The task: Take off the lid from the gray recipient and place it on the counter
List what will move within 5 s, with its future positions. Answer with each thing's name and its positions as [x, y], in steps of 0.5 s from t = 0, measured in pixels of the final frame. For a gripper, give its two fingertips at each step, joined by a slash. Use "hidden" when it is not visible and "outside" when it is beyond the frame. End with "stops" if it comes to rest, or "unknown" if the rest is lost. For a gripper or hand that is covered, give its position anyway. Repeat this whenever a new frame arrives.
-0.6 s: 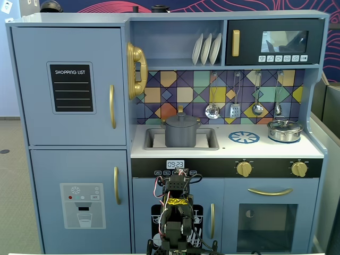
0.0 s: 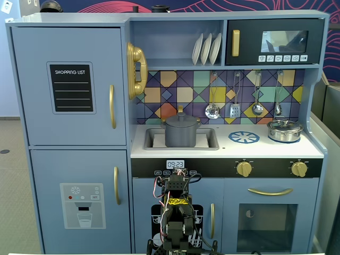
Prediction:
gray pot lid: [181, 120] [181, 120] [181, 120] [181, 120] [181, 120] [181, 120] [182, 119] [195, 114] [220, 120] [233, 139] [237, 145]
black robot gripper: [181, 173]/[177, 173] [184, 153]/[177, 153] [186, 132]/[177, 132] [189, 119]/[177, 119] [189, 116]/[178, 116] [187, 115]/[179, 116] [185, 114]/[179, 114] [198, 110]/[192, 109] [224, 116]/[218, 115] [236, 135]/[231, 134] [242, 142]/[235, 140]

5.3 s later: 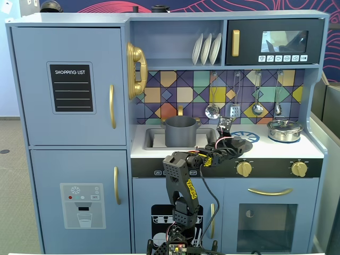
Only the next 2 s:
black robot gripper: [244, 143]/[235, 139] [224, 137]/[215, 134] [205, 136]/[197, 134] [191, 155]/[185, 154] [179, 171]/[175, 171]

